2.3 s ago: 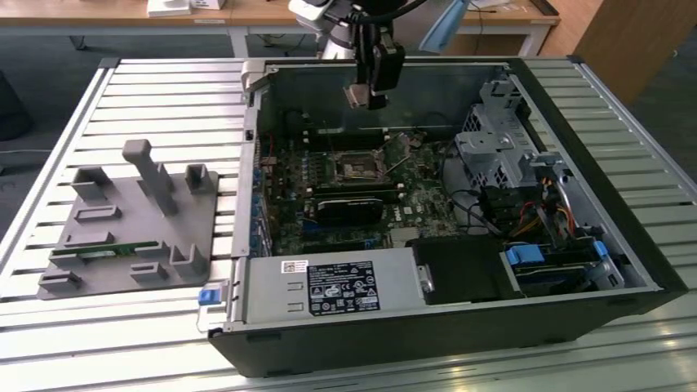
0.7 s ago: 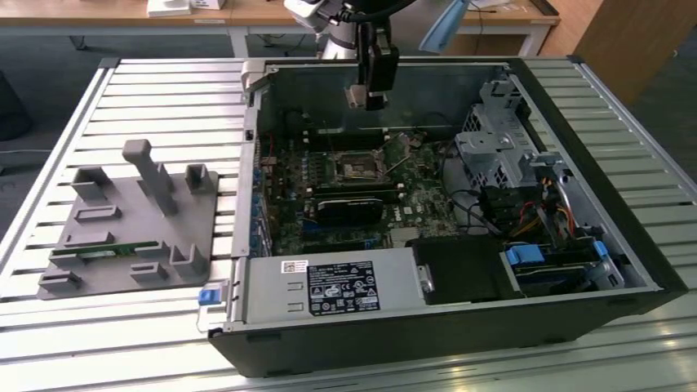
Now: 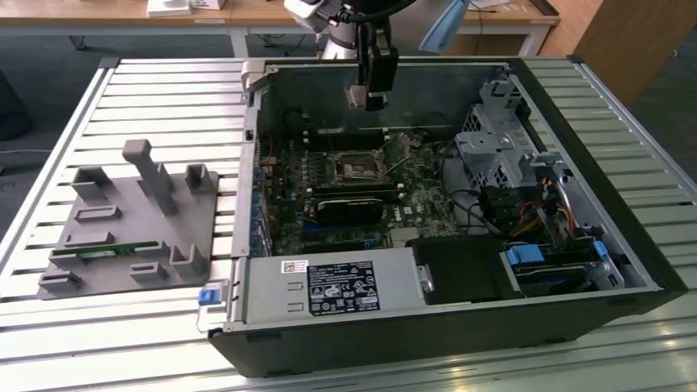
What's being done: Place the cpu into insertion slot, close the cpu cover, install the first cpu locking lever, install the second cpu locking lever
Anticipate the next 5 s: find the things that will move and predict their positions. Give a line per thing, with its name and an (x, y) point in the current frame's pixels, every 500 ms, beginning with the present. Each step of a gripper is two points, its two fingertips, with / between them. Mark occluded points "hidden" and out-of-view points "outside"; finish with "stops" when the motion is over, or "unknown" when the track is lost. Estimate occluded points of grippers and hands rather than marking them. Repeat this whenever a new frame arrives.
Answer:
square silver CPU: (364, 97) (364, 97) (364, 97) (364, 99) (364, 100) (364, 101) (364, 103) (364, 106) stops
gripper: (373, 117)/(367, 97) (373, 118)/(366, 97) (373, 118)/(366, 97) (373, 118)/(366, 97) (373, 119)/(366, 99) (373, 122)/(366, 102) (372, 124)/(366, 104) (372, 127)/(365, 106) (372, 128)/(365, 108) stops

